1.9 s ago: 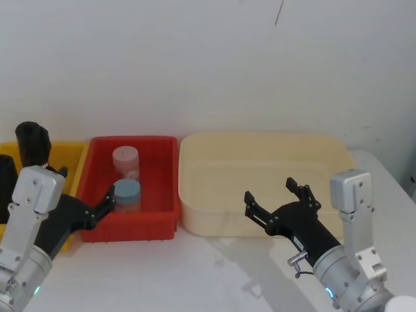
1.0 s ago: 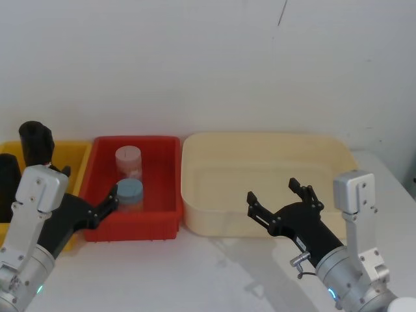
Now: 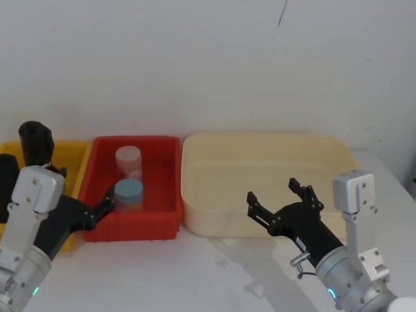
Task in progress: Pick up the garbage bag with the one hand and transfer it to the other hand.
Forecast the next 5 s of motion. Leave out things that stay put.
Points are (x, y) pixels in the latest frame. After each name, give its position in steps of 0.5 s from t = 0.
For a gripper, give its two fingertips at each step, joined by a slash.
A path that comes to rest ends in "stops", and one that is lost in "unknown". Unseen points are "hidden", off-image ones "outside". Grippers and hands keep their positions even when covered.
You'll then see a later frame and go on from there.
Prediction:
black garbage bag roll: (10, 196) (10, 196) (10, 196) (10, 196) (10, 196) (10, 196) (10, 193) (9, 175) (15, 133) (57, 116) (100, 113)
left gripper: (64, 170)/(112, 188) (37, 177)/(74, 196) (11, 185)/(36, 204) (0, 186)/(15, 204) (0, 178)/(22, 195) (0, 166)/(24, 180) (0, 165)/(18, 173) (0, 146)/(16, 154) (6, 103)/(22, 113) (38, 87)/(62, 102) (77, 83)/(103, 98)
right gripper: (251, 194)/(292, 181) (251, 194)/(292, 181) (251, 194)/(292, 181) (249, 194)/(290, 181) (248, 194)/(289, 181) (248, 194)/(289, 181) (248, 194)/(289, 181) (248, 194)/(289, 181) (246, 194)/(288, 180) (239, 194)/(280, 178) (220, 192)/(260, 173)

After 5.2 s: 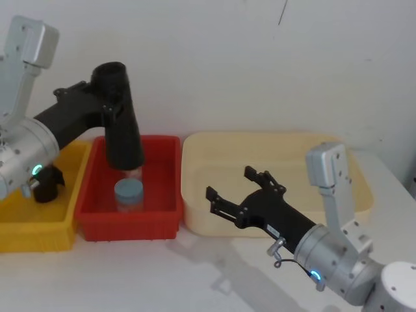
black garbage bag roll: (118, 116) (138, 122) (151, 129) (160, 132) (167, 131) (171, 131) (174, 134) (175, 136) (177, 135) (179, 135) (183, 133)
left gripper: (95, 85)/(121, 99) (116, 90)/(143, 105) (130, 95)/(157, 111) (140, 98)/(166, 113) (148, 97)/(174, 112) (153, 98)/(179, 113) (156, 101)/(182, 116) (157, 102)/(183, 117) (157, 102)/(183, 117) (158, 101)/(185, 118) (159, 100)/(188, 120)
right gripper: (209, 190)/(248, 170) (187, 190)/(224, 173) (173, 189)/(210, 171) (164, 189)/(200, 169) (157, 186)/(193, 165) (155, 183)/(191, 162) (157, 181)/(195, 160) (160, 179)/(198, 159) (166, 176)/(195, 162) (170, 175)/(193, 164) (172, 174)/(195, 163)

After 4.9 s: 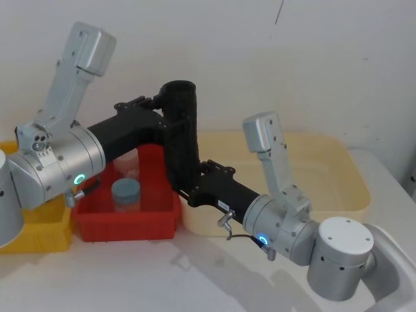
black garbage bag roll: (181, 135) (190, 129) (211, 120) (214, 167) (220, 183) stops
left gripper: (161, 100)/(187, 120) (154, 97)/(190, 122) (125, 96)/(169, 111) (79, 97)/(125, 108) (45, 100)/(94, 108) (33, 103)/(83, 111) (45, 120)/(93, 134) (57, 135)/(103, 154) (62, 144)/(106, 165) (66, 153)/(110, 175) (67, 155)/(110, 178)
right gripper: (170, 175)/(194, 164) (177, 169)/(202, 161) (196, 159)/(220, 153) (215, 162)/(242, 155) (228, 160)/(262, 151) (231, 152)/(271, 139) (218, 160)/(259, 138) (204, 174)/(245, 145) (194, 183)/(235, 153) (185, 193)/(225, 160) (183, 195)/(222, 162)

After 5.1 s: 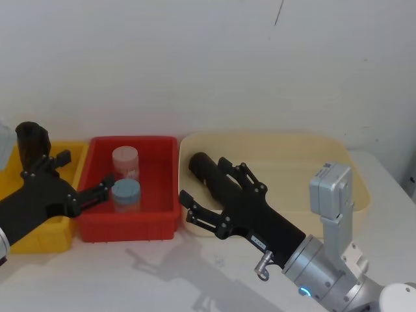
left gripper: (68, 155)/(110, 178) (68, 155)/(110, 178) (68, 155)/(111, 178) (65, 160)/(108, 182) (47, 181)/(93, 201) (30, 202)/(78, 220) (23, 210)/(72, 227) (19, 215)/(69, 230) (15, 218)/(66, 233) stops
right gripper: (183, 195)/(222, 162) (171, 177)/(209, 142) (125, 158)/(162, 124) (79, 142)/(116, 108) (68, 137)/(106, 105) (57, 133)/(96, 101) (62, 138)/(101, 109) (71, 145)/(109, 118) (80, 154)/(117, 128) (89, 167)/(122, 140) (99, 184)/(129, 154)

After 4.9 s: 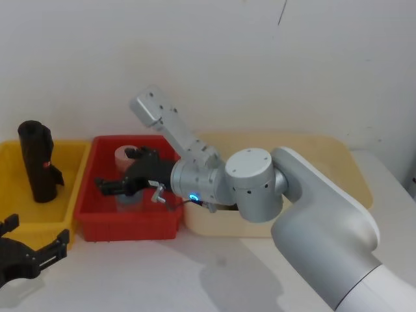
toothpick jar with blue lid: (128, 198) (128, 198) (128, 198) (130, 196) (125, 191) (120, 167) (148, 134) (190, 152) (202, 184) (203, 191) (203, 191)
left gripper: (15, 219)/(66, 234) (15, 218)/(66, 233) (15, 218)/(66, 233) (15, 218)/(66, 233) (14, 219)/(64, 234) (13, 220)/(63, 235) (12, 220)/(63, 235) (12, 220)/(63, 235) (12, 220)/(63, 235) (15, 212)/(66, 228) (28, 183)/(78, 202)
right gripper: (97, 181)/(127, 152) (108, 194)/(136, 164) (113, 198)/(142, 170) (118, 192)/(138, 172) (113, 183)/(136, 168) (110, 153)/(134, 141) (139, 116)/(163, 108) (178, 102)/(205, 94) (183, 95)/(215, 82) (160, 105)/(194, 83) (126, 144)/(160, 110)

